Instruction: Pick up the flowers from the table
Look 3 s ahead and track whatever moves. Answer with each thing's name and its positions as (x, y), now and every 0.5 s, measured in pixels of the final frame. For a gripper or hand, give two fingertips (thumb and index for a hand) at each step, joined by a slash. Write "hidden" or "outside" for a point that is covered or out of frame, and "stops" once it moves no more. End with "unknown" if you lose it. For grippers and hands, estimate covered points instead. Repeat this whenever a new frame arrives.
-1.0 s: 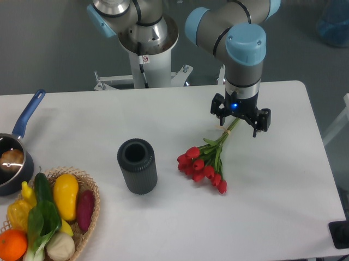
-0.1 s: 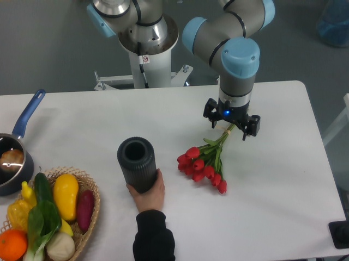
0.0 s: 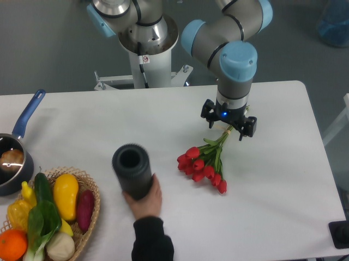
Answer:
bunch of red tulips: (209, 158) (209, 159) (210, 161) (213, 166) (223, 161) (234, 156) (243, 152)
dark grey ribbed vase: (133, 171) (123, 197) stops
human hand: (123, 192)/(154, 175) (115, 220)/(148, 198) outside outside outside outside outside
gripper: (241, 137)/(213, 126) (235, 151)/(209, 139) (235, 164)/(210, 152) (226, 169)/(213, 163) (224, 159)/(224, 159) (243, 153)/(243, 153) (250, 139)/(250, 139)

